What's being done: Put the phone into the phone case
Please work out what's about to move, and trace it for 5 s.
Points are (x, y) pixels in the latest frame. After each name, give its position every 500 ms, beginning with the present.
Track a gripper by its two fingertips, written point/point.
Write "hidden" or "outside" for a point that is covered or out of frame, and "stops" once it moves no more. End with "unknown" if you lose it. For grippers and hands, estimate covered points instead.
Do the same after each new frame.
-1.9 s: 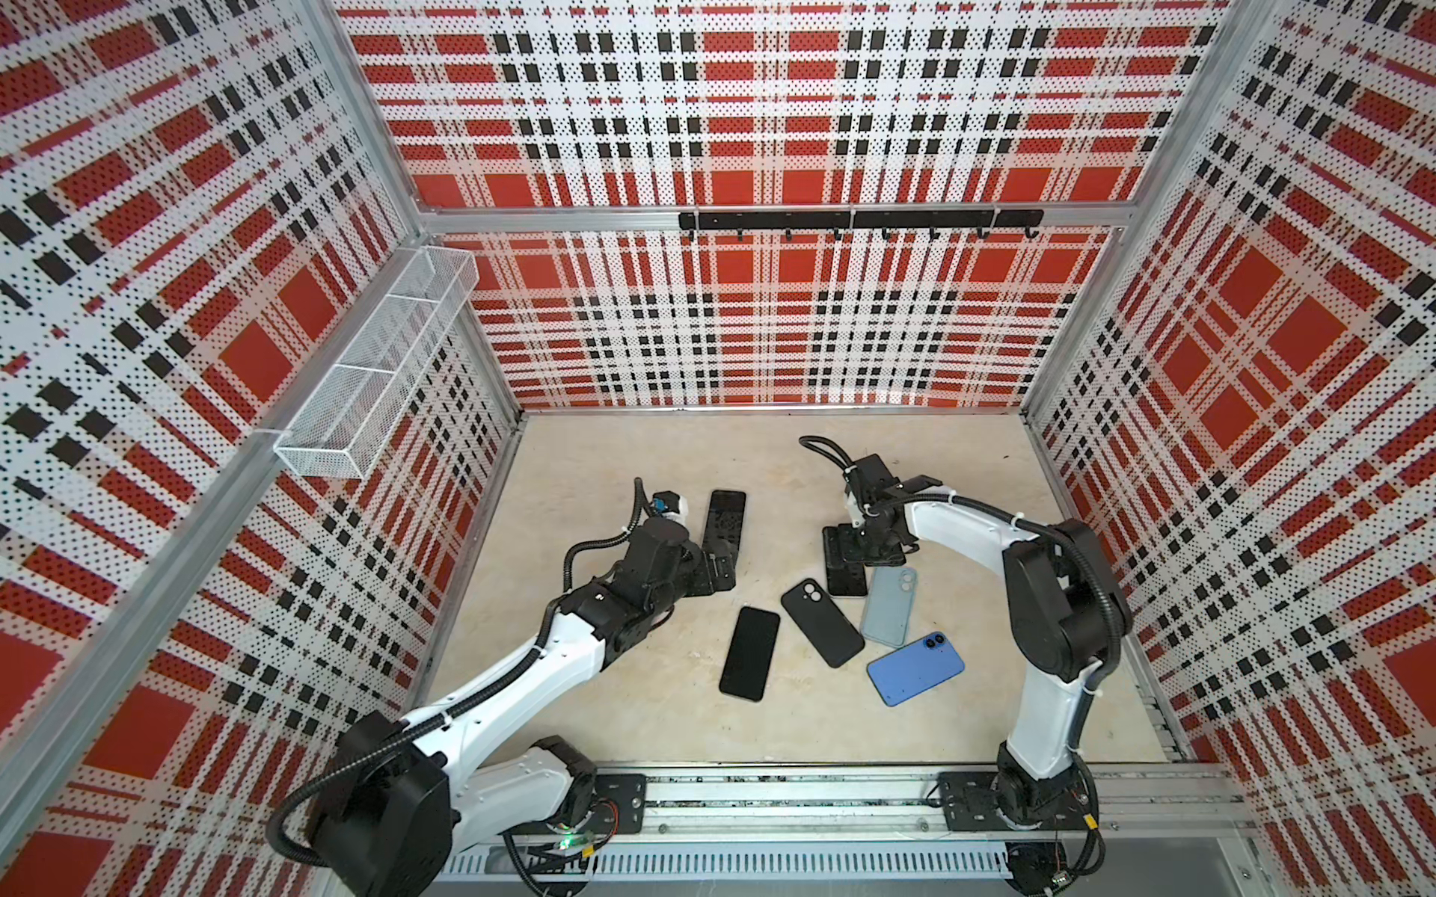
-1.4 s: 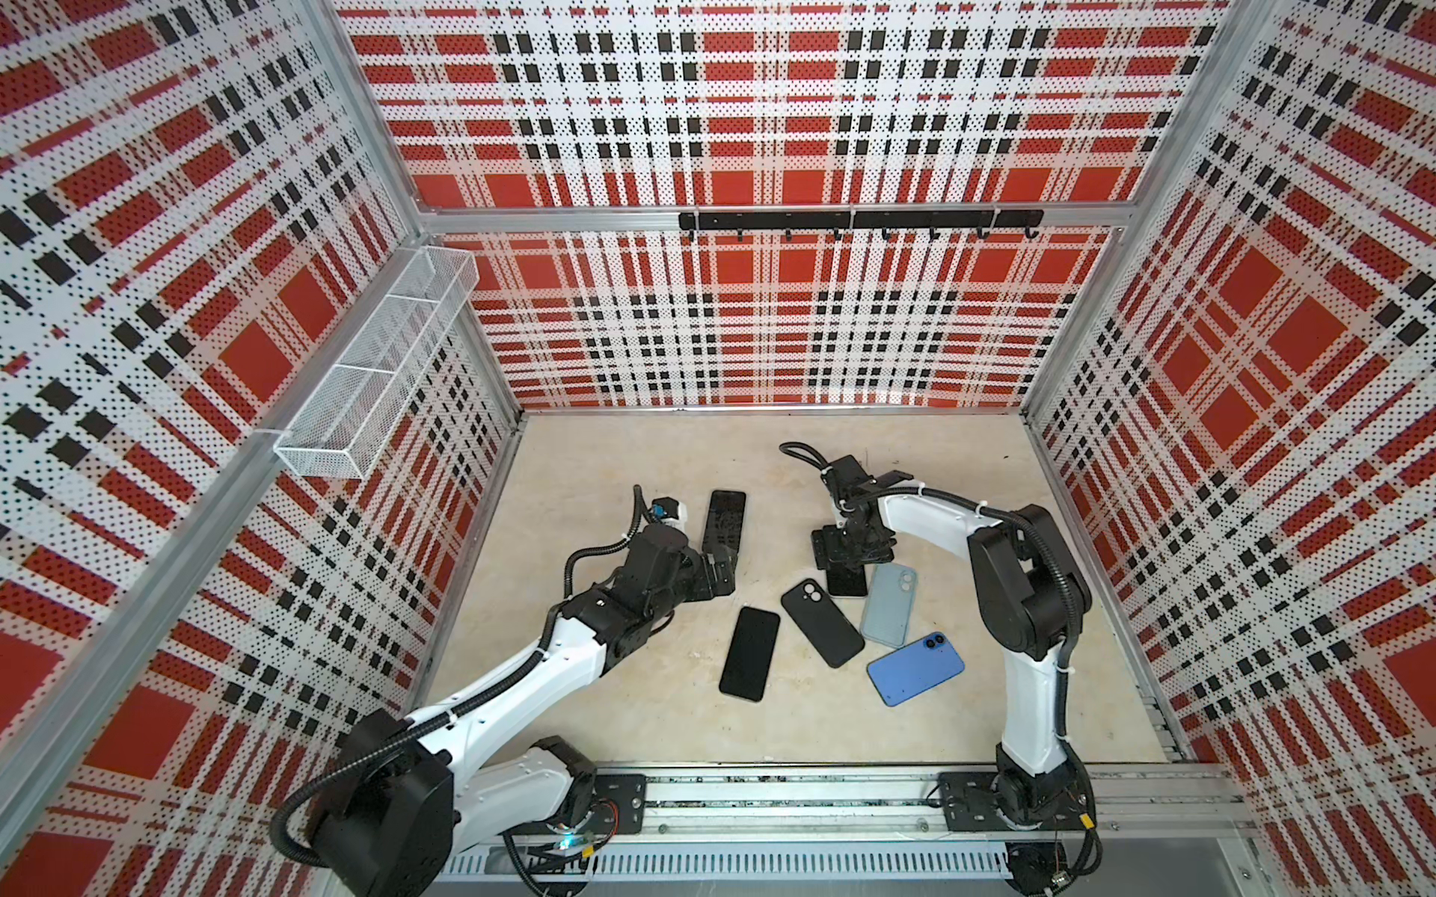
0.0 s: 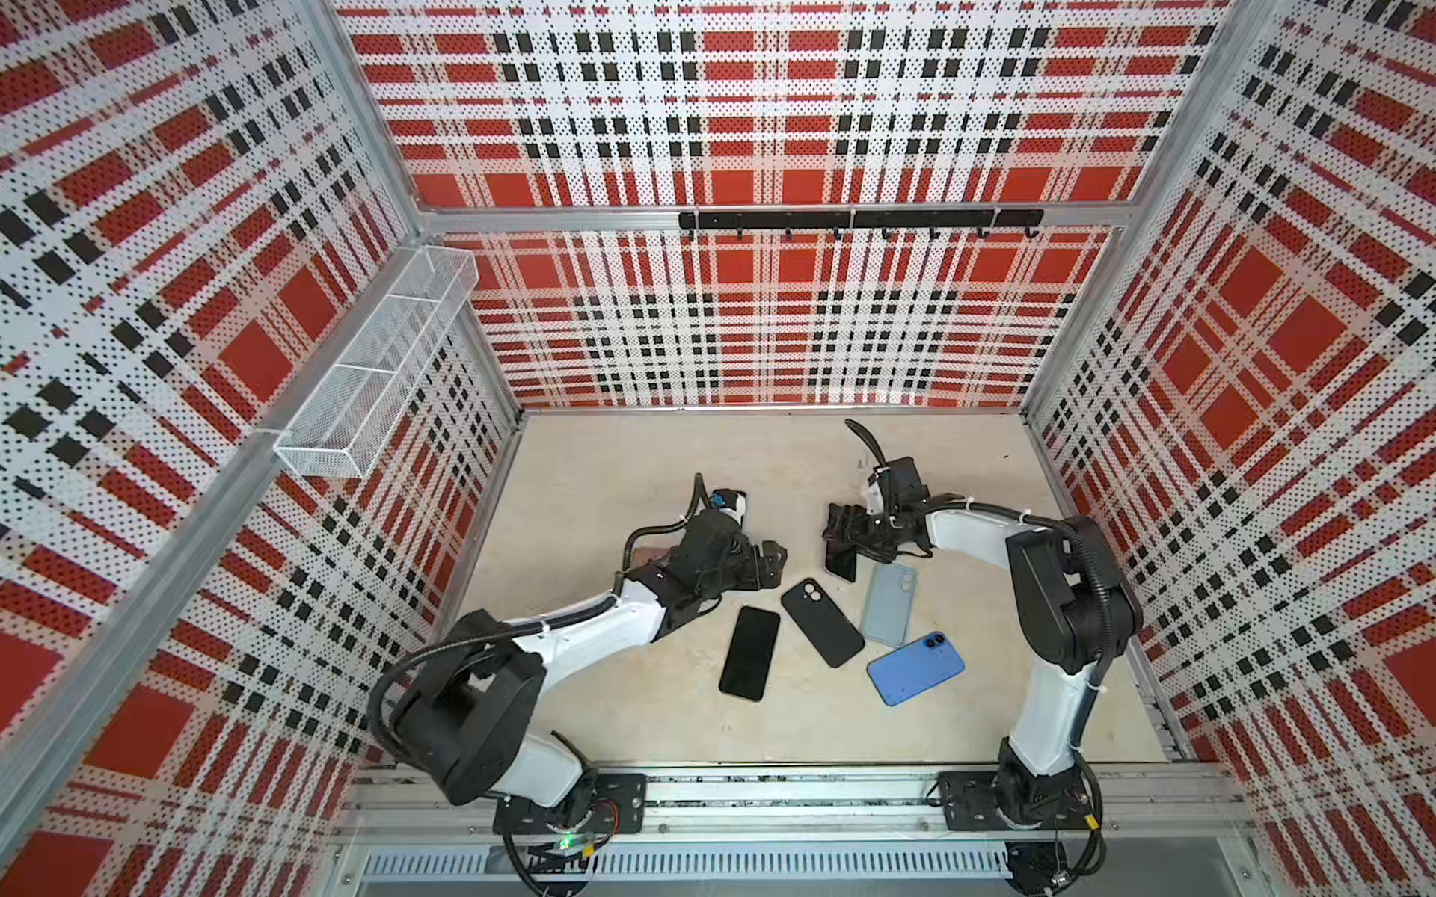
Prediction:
black phone: (844, 545) (841, 540) (839, 535) (834, 531) (823, 526) (811, 518) (798, 514) (797, 536) (802, 534) (803, 528) (820, 496)
robot's left gripper: (739, 555)/(783, 555) (800, 551)/(834, 552) (813, 556)/(839, 556) (823, 553)/(840, 553) (828, 550)/(832, 550) (805, 517)/(810, 518) (775, 538)/(779, 539) (776, 547)/(779, 548) (783, 548)/(784, 548) (785, 544)/(791, 546) (744, 510)/(763, 513)
robot's right gripper: (826, 535)/(854, 548) (826, 528)/(851, 543) (825, 521)/(848, 538) (824, 518)/(844, 537) (826, 515)/(843, 532) (864, 475)/(888, 482) (863, 515)/(882, 503) (847, 530)/(852, 521) (833, 531)/(833, 528) (835, 528)/(834, 527) (846, 492)/(845, 492)

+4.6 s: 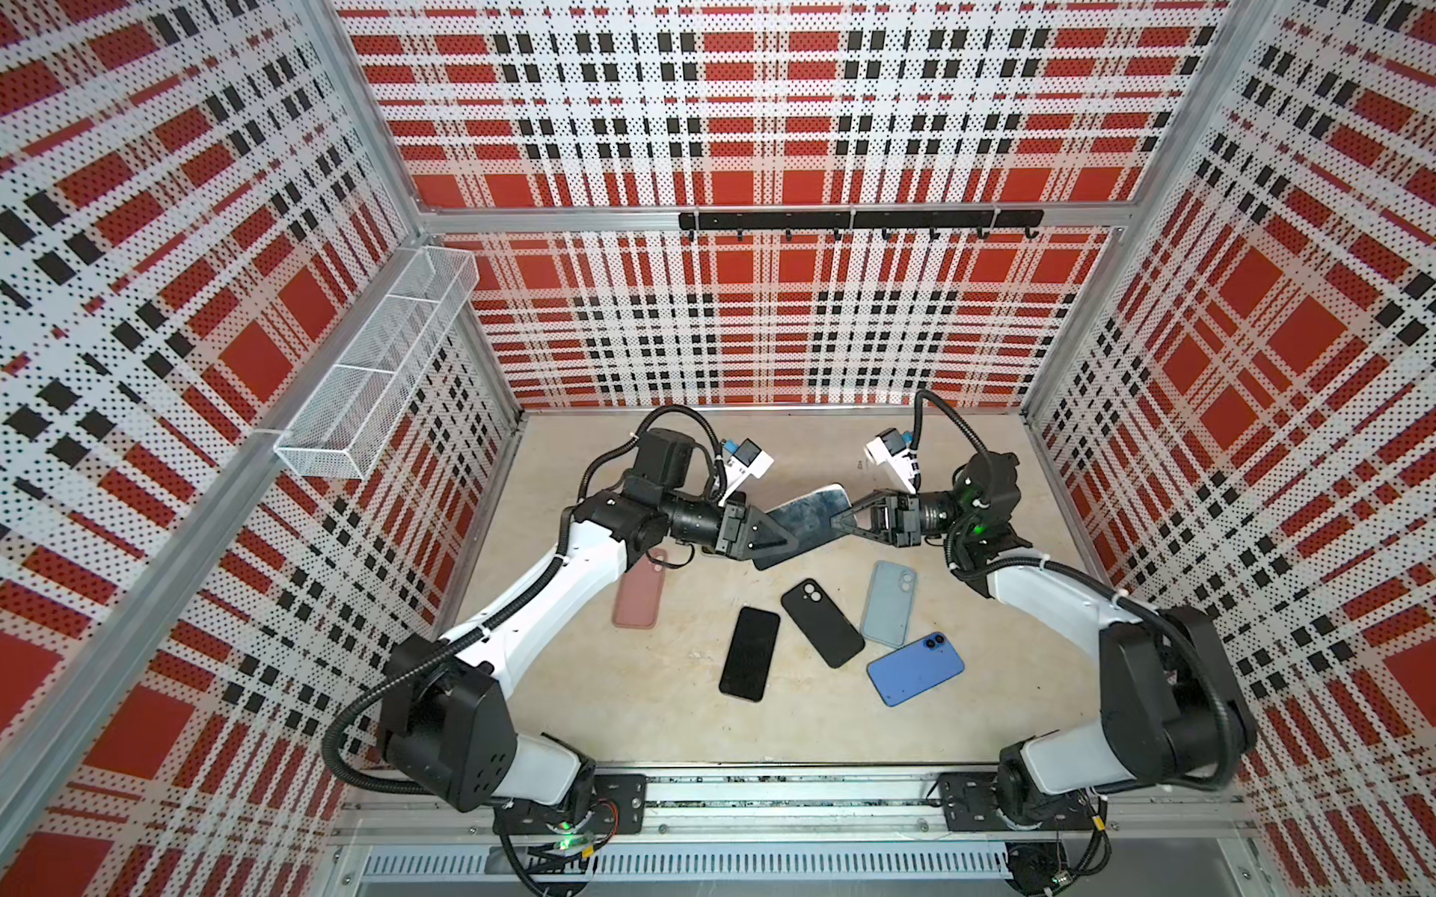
black phone: (803, 527) (824, 489) (880, 516) (922, 549) (927, 552) (922, 551) (907, 540) (879, 527) (841, 527) (806, 538) (791, 541)
black phone case: (821, 621) (821, 621) (821, 621) (821, 621) (819, 609) (808, 588) (781, 567) (781, 556) stops
robot's left gripper: (787, 542)/(795, 545) (726, 500)/(750, 502) (730, 524)/(766, 540) (784, 563)/(806, 581) (793, 577)/(802, 584) (775, 565)/(777, 566) (738, 550)/(739, 550) (735, 545)/(753, 543) (717, 543)/(757, 523) (735, 562)/(767, 540) (747, 556)/(779, 535)
robot's right gripper: (833, 521)/(832, 521) (849, 485)/(848, 485) (899, 519)/(902, 520) (935, 560)/(938, 561) (942, 557)/(945, 557) (936, 556)/(939, 557) (921, 545)/(924, 546) (903, 535)/(905, 536) (842, 524)/(845, 525) (821, 539)/(824, 541) (813, 538)/(814, 539)

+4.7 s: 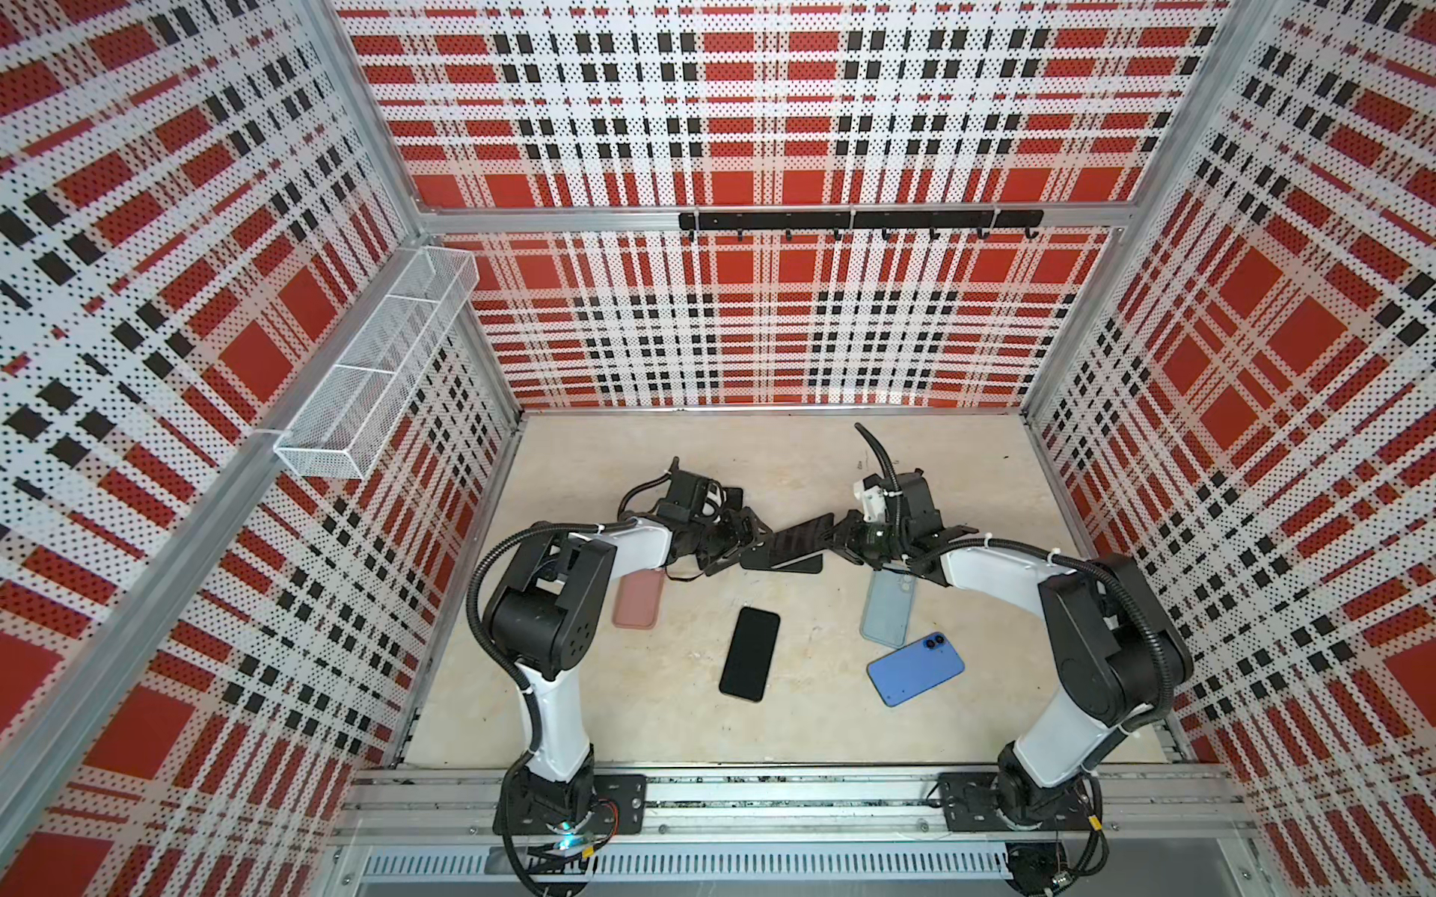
black phone case: (781, 556) (784, 551) (788, 545) (790, 538) (794, 538) (799, 538) (803, 539) stops
robot's left gripper: (741, 557)/(772, 536) (751, 554)/(782, 534) (751, 553)/(783, 532) (753, 545)/(784, 525) (758, 541)/(792, 522) (763, 536)/(795, 518) (765, 535)/(798, 517) (774, 539)/(806, 523) stops
robot's right gripper: (819, 539)/(821, 540) (807, 539)/(809, 540) (806, 540)/(807, 541) (808, 534)/(810, 536) (815, 539)/(816, 540) (820, 538)/(821, 540) (823, 541)/(827, 545) (834, 538)/(851, 549) (848, 528)/(871, 534) (842, 537)/(859, 540) (837, 534)/(849, 535)

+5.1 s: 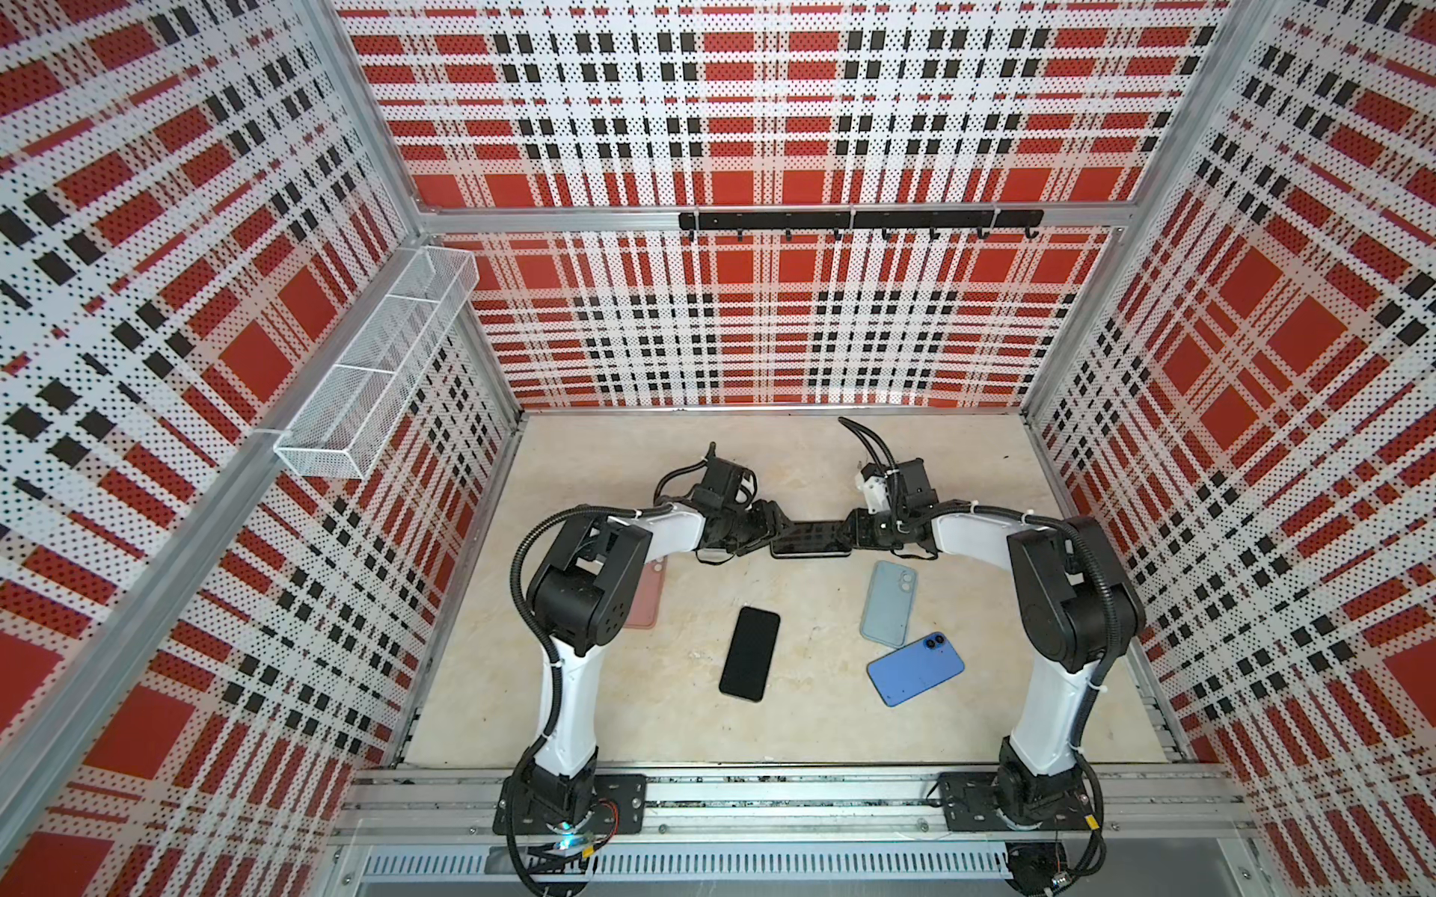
robot's left gripper: (773, 540)/(796, 529) (767, 542)/(782, 537) (763, 544)/(774, 542) (762, 544)/(767, 543) (753, 548)/(765, 547) (764, 549)/(778, 545) (772, 544)/(784, 540) (770, 541)/(782, 537) (760, 532)/(770, 529) (751, 535)/(775, 529) (738, 557)/(769, 548)

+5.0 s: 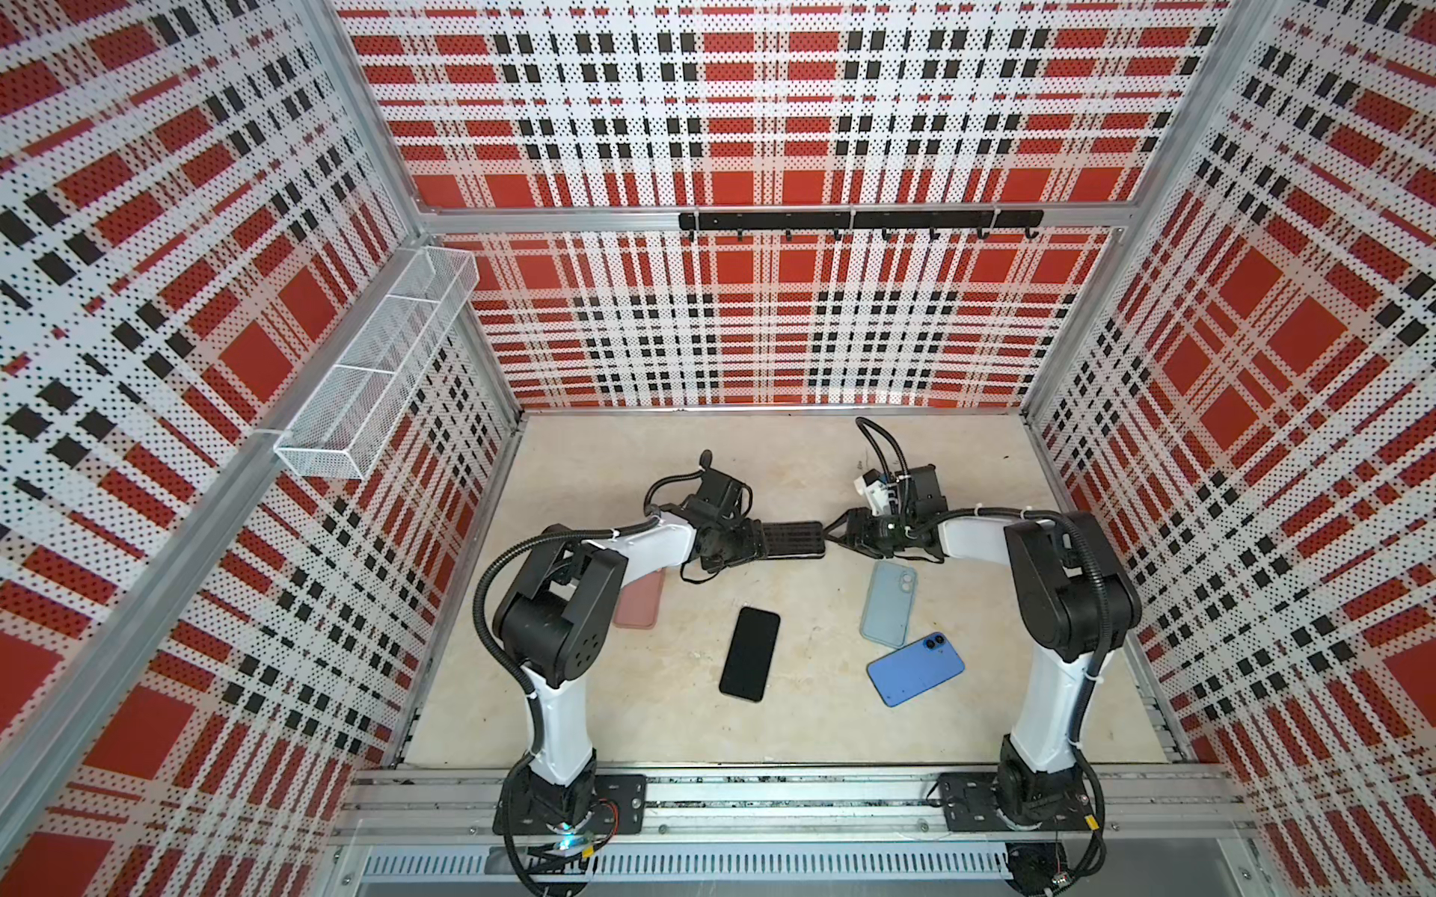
black phone: (785, 540) (790, 536) (791, 533) (789, 531) (788, 530) (795, 532) (804, 536) (813, 540) stops
black phone case: (785, 540) (790, 536) (791, 533) (789, 532) (788, 532) (795, 534) (804, 537) (813, 540) stops
robot's left gripper: (738, 557)/(769, 548) (747, 542)/(777, 534) (749, 531)/(780, 524) (747, 519)/(782, 516) (754, 518)/(785, 514) (759, 524)/(790, 516) (763, 527)/(794, 519) (773, 541)/(798, 534) (778, 552)/(801, 543) stops

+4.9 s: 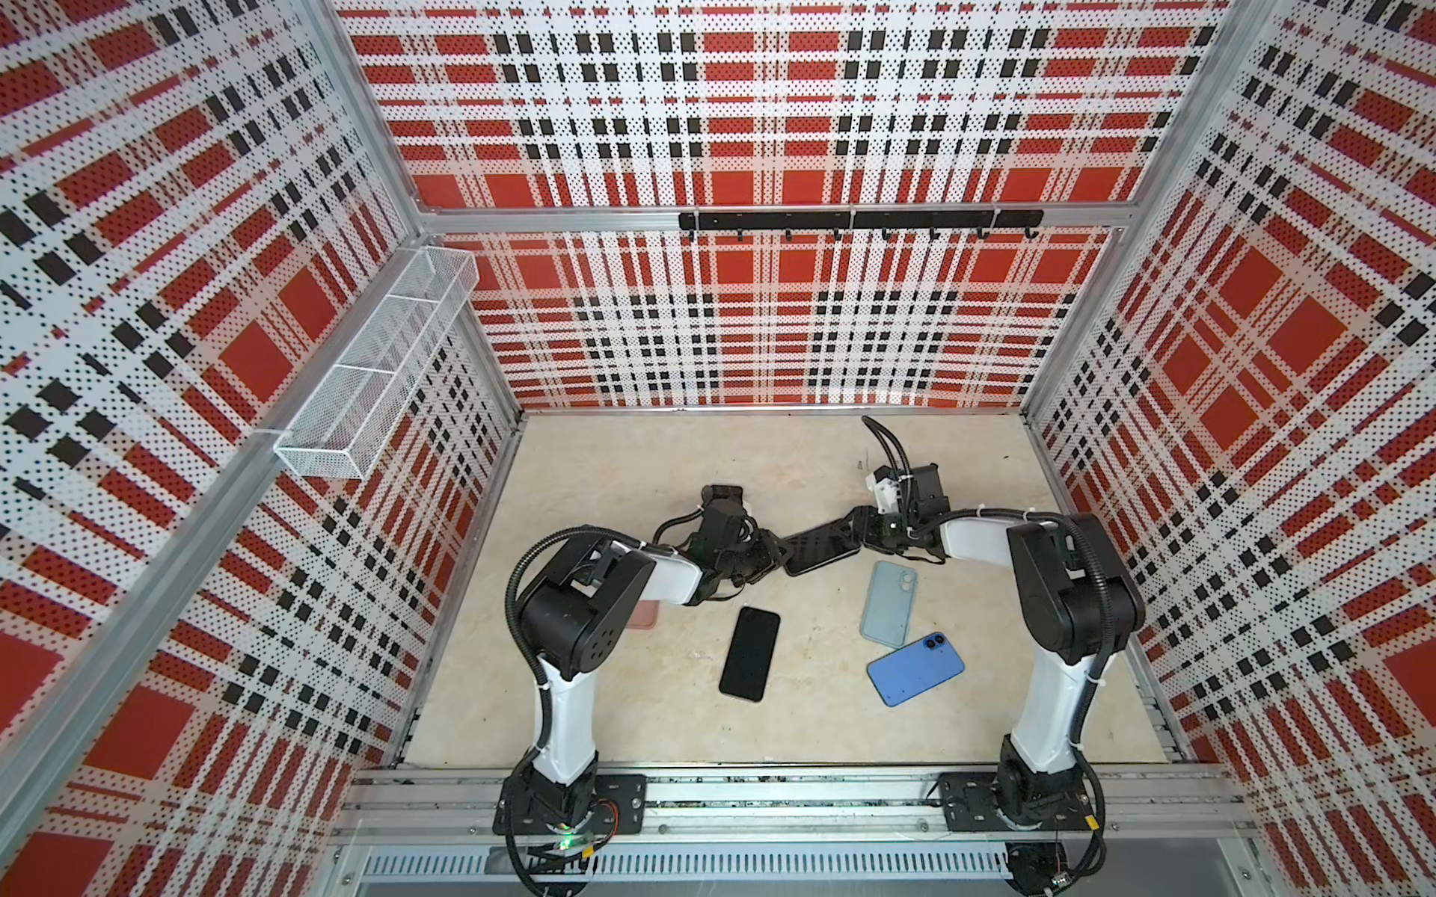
black phone: (821, 545) (817, 540) (813, 535) (811, 531) (811, 510) (835, 481) (847, 485) (853, 476) (855, 473) (856, 476) (869, 484)
black phone case: (821, 545) (817, 541) (813, 537) (811, 532) (811, 510) (835, 481) (847, 485) (853, 476) (855, 473) (856, 476) (869, 484)
robot's left gripper: (783, 559)/(795, 551) (790, 545)/(800, 538) (795, 548)/(800, 544) (797, 540)/(800, 537) (793, 509)/(795, 507) (812, 485)/(813, 484) (817, 486)/(819, 485) (825, 472)/(826, 472) (828, 474)/(829, 473) (821, 471)/(832, 466) (778, 445)/(822, 464)
robot's right gripper: (834, 530)/(852, 536) (830, 531)/(845, 537) (831, 532)/(844, 538) (837, 530)/(854, 540) (890, 469)/(903, 478) (892, 466)/(889, 469) (888, 470)/(883, 473) (884, 478)/(881, 479) (885, 476)/(883, 476) (885, 481)/(885, 482) (895, 488)/(898, 489)

